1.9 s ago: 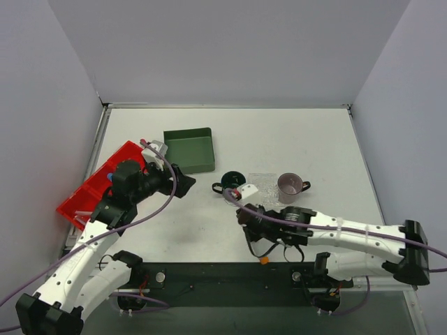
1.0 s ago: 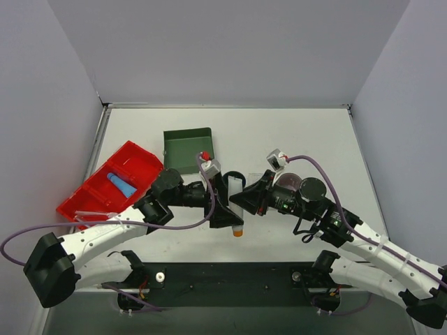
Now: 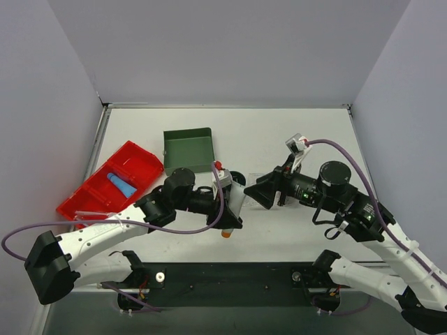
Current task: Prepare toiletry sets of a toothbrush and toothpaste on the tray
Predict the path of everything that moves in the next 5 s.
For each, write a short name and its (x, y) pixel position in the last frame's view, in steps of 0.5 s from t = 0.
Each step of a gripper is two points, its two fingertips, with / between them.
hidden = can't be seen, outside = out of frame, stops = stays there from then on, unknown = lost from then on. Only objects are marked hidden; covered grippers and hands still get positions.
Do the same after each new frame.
white toothpaste tube with orange cap: (234, 208) (230, 214) (230, 214) (230, 214) (240, 210) (266, 191) (276, 175) (273, 168) (271, 169) (269, 172) (268, 175)
robot's left gripper: (242, 222)/(243, 225) (236, 228)/(237, 232) (236, 228)/(237, 232) (236, 228)/(237, 232) (231, 206)/(235, 224) (200, 143)/(216, 156) (178, 143)/(198, 147) (177, 143)/(197, 147) (180, 143)/(199, 148) stops
robot's right gripper: (244, 189)/(255, 180) (240, 202)/(248, 195) (231, 202)/(235, 199) (232, 202)/(235, 200) (243, 199)/(245, 197) (268, 183)/(270, 181) (280, 163)/(283, 162) (275, 158)/(278, 157) (272, 160)/(275, 160) (271, 161)/(274, 160) (270, 164)/(273, 163)

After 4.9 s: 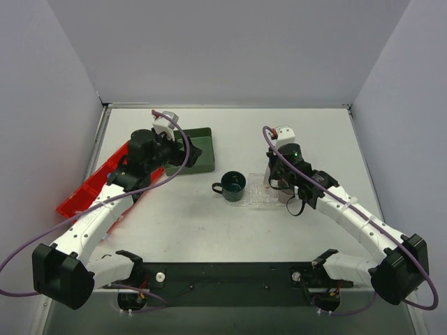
robot's left gripper: (182, 145)/(201, 150) (182, 145)/(201, 150) (182, 145)/(201, 150) (182, 145)/(201, 150) (148, 152)/(170, 152) (109, 177)/(120, 170) (110, 189)/(117, 183) (115, 190)/(122, 183) (117, 186)/(125, 178) (121, 186)/(126, 182) (120, 183)/(122, 182)
robot's right gripper: (270, 164)/(273, 163) (268, 166)/(271, 165) (267, 168)/(270, 167) (262, 169)/(275, 166) (270, 164)/(288, 160) (281, 170)/(301, 167) (284, 173)/(304, 169) stops

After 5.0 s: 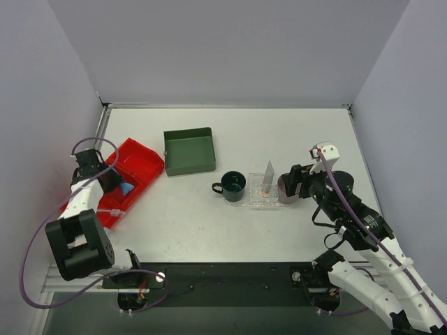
blue toothpaste tube: (121, 183) (120, 170) (158, 166) (195, 176) (195, 175) (202, 178) (206, 181) (213, 186) (224, 194) (231, 223) (233, 245)
robot's left gripper: (120, 182)/(121, 181) (116, 172)/(118, 170) (160, 168)/(162, 166) (198, 180)/(200, 179) (195, 177)/(198, 177) (202, 180)/(205, 179) (208, 184)/(210, 183) (204, 186)/(218, 183) (182, 180)/(203, 185) (224, 205)/(229, 227) (230, 236)/(223, 254)
robot's right gripper: (283, 175)/(303, 170) (278, 177)/(296, 173) (236, 185)/(250, 180) (210, 197)/(223, 192) (212, 198)/(223, 193) (207, 200)/(217, 195) (207, 199)/(216, 195) (211, 197)/(214, 197) (227, 208)/(229, 206) (246, 248)/(247, 247) (249, 263)/(249, 262)

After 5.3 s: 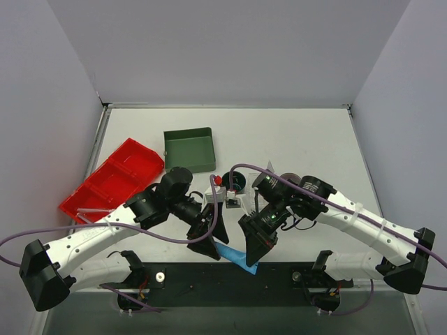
blue toothpaste tube: (234, 257) (235, 258) (235, 259) (234, 248) (232, 234) (231, 222) (231, 218) stops
robot's left gripper: (228, 242)/(221, 257) (227, 247)/(222, 256) (226, 251)/(222, 259) (226, 252)/(224, 257) (226, 236)/(225, 241) (225, 224)/(225, 228) (224, 220)/(225, 225) stops
robot's right gripper: (248, 265)/(248, 263) (249, 266)/(249, 264) (248, 265)/(249, 264) (250, 254)/(250, 252) (247, 236)/(251, 230) (243, 220)/(249, 216) (238, 219)/(242, 215) (237, 219)/(239, 218) (236, 213)/(241, 209) (235, 210)/(237, 209) (241, 211)/(246, 207)

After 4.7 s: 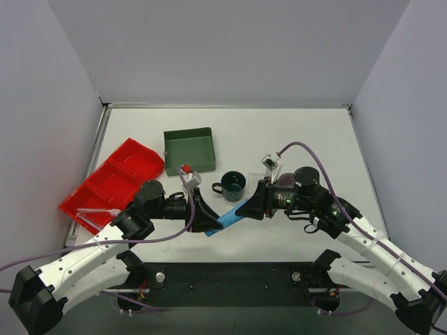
blue toothpaste tube: (229, 219) (229, 216) (236, 208) (253, 186) (261, 177) (263, 173) (262, 172) (260, 172) (259, 176) stops
robot's left gripper: (222, 220)/(223, 225) (221, 219)/(222, 224) (216, 204)/(220, 220) (166, 160)/(186, 165) (158, 162)/(180, 166) stops
robot's right gripper: (236, 211)/(240, 208) (244, 209)/(246, 208) (250, 203)/(252, 202) (264, 182)/(266, 182) (268, 172)/(270, 172) (267, 166)/(269, 165) (264, 167)/(266, 166) (263, 168)/(266, 167) (261, 171)/(263, 171) (259, 174)/(261, 173) (257, 175)/(261, 173)

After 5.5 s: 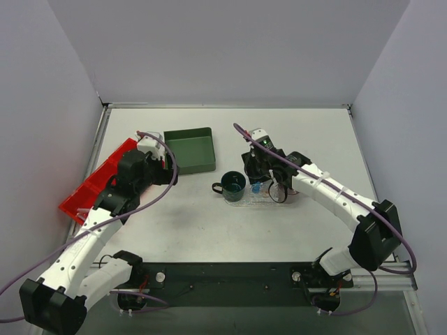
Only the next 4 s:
robot's left gripper: (156, 164)/(178, 168) (130, 170)/(155, 166) (90, 214)/(106, 196) (98, 226)/(108, 210) (105, 220)/(108, 214) (105, 214)/(105, 214) (100, 211)/(100, 209) (99, 215)/(101, 208) (103, 219)/(106, 209)
robot's right gripper: (251, 176)/(263, 172) (257, 167)/(273, 161) (274, 164)/(292, 159) (272, 165)/(288, 160) (271, 166)/(287, 161) (270, 166)/(286, 161) stops

